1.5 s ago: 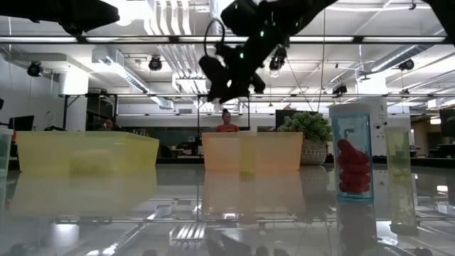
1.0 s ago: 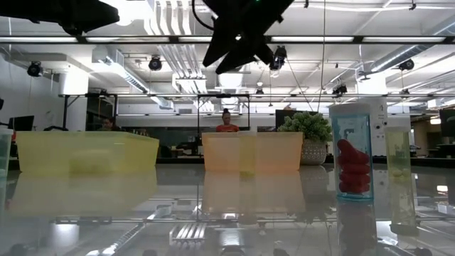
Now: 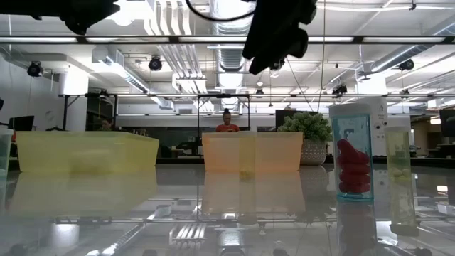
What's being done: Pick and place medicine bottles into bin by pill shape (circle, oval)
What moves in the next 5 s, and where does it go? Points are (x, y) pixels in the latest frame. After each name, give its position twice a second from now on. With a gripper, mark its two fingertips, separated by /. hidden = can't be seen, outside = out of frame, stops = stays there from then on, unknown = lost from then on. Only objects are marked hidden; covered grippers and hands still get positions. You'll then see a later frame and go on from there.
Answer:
pale blue pill bottle: (1, 153) (1, 153) (1, 153) (1, 153) (1, 153) (10, 144) (25, 130) (40, 115) (101, 88) (193, 53) (248, 31)
robot's left gripper: (124, 13)/(121, 5) (135, 17)/(127, 2) (108, 103)/(111, 89) (25, 102)/(30, 98) (4, 118)/(8, 117) outside outside (7, 116)/(6, 115) (127, 69)/(128, 63) (219, 32)/(217, 27) (233, 24)/(232, 20)
robot's right gripper: (243, 57)/(248, 72) (262, 86)/(260, 89) (273, 31)/(269, 37) (285, 8)/(281, 14) (284, 13)/(281, 18) (285, 13)/(281, 19) (284, 14)/(281, 19) (284, 14)/(281, 19) (286, 12)/(282, 18) outside/(271, 10) (248, 16)/(247, 29)

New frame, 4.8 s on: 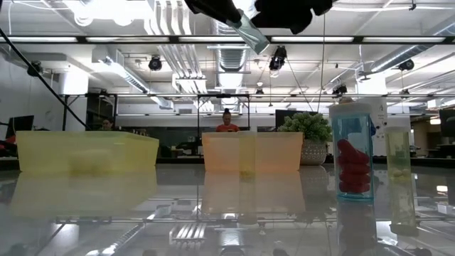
pale blue pill bottle: (248, 32) (249, 30) (249, 28) (251, 31) (259, 52) (254, 84) (249, 116) (246, 136) hidden hidden hidden
robot's left gripper: (232, 25)/(231, 21) (233, 21)/(233, 17) (233, 21)/(233, 16) (233, 16)/(229, 10) (218, 9)/(206, 3) (195, 2)/outside outside outside stops
robot's right gripper: (255, 1)/(250, 18) (245, 21)/(244, 32) (248, 26)/(248, 30) (248, 27)/(248, 31) (257, 54)/(258, 58) (256, 80)/(257, 82) (242, 128)/(242, 127) (237, 155)/(237, 154) (235, 155)/(235, 153) (233, 136)/(235, 135) (228, 80)/(231, 85)

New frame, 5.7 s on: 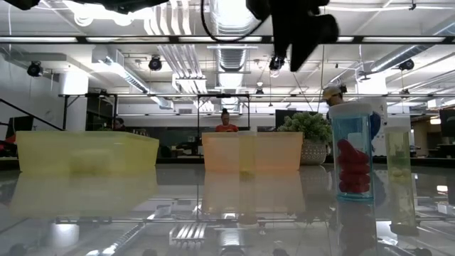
blue bottle with red pills: (352, 151) (352, 151) (352, 151) (352, 151) (352, 150) (335, 134) (264, 89) (178, 45) (156, 36) (154, 37) (139, 62)
robot's left gripper: outside outside outside outside outside outside (166, 3)/outside (165, 22)/(158, 23) (161, 38)/(157, 43) (160, 39)/(158, 41) (160, 38)/(159, 39)
robot's right gripper: (279, 56)/(293, 73) outside/(404, 14) (365, 37)/(412, 59) (342, 92)/(381, 107) (345, 122)/(376, 131) (348, 128)/(363, 133) (261, 74)/(271, 79) (170, 31)/(177, 35) (158, 27)/(164, 30) (157, 27)/(166, 32) (212, 19)/(219, 25)

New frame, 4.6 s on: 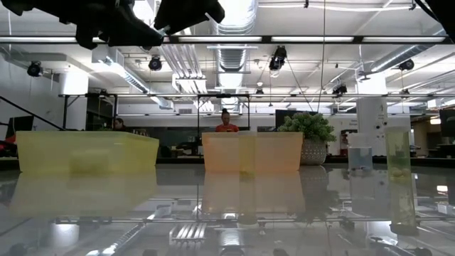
blue bottle with red pills: (154, 37) (135, 68) (117, 99) (102, 124) hidden hidden hidden hidden hidden hidden hidden
robot's left gripper: (160, 39)/(159, 40) (160, 38)/(160, 39) (136, 87)/(138, 87) (103, 127)/(108, 127) (92, 155)/(98, 156) (89, 157)/(95, 159) (81, 147)/(95, 152) (106, 110)/(119, 111) (156, 68)/(157, 62) (163, 60)/(160, 56) (156, 70)/(152, 67)
robot's right gripper: (159, 28)/(168, 33) (224, 23)/(231, 29) (275, 48)/(278, 54) (282, 29)/(282, 36) (295, 36)/(294, 41) (295, 36)/(294, 41) (295, 36)/(294, 41) (294, 34)/(293, 40) (285, 43)/(285, 48) (265, 53)/(270, 63) (232, 48)/(239, 54)

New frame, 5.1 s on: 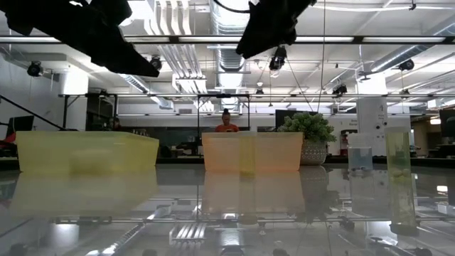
yellow pill bottle: (247, 153) (247, 153) (247, 153) (247, 153) (247, 153) (247, 153) (234, 118) (241, 118) (251, 136) hidden hidden
robot's left gripper: (156, 71)/(152, 67) (157, 74)/(154, 69) (158, 74)/(155, 69) (159, 72)/(156, 67) (159, 73)/(156, 67) (159, 73)/(156, 67) (158, 69)/(156, 64) (158, 66)/(156, 61) stops
robot's right gripper: (236, 52)/(242, 57) (257, 59)/(265, 69) (256, 88)/(257, 95) (236, 137)/(240, 135) (239, 143)/(241, 140) (240, 143)/(241, 141) (227, 102)/(230, 104) (239, 109)/(246, 110) (246, 129)/(253, 129) (246, 132)/(253, 132) (247, 135)/(254, 134)

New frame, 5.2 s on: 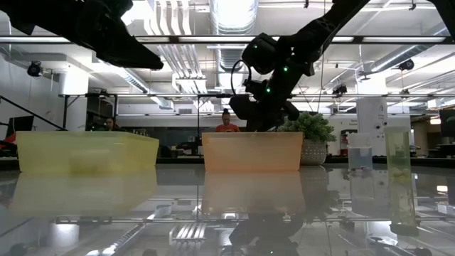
robot's right gripper: (245, 134)/(253, 134) (239, 129)/(246, 130) (239, 133)/(246, 134) (239, 144)/(246, 144) (235, 138)/(248, 138) (237, 105)/(250, 107) (245, 84)/(258, 92) (274, 74)/(288, 91) (344, 86)/(354, 92) (359, 114)/(369, 112) (358, 136)/(368, 130)

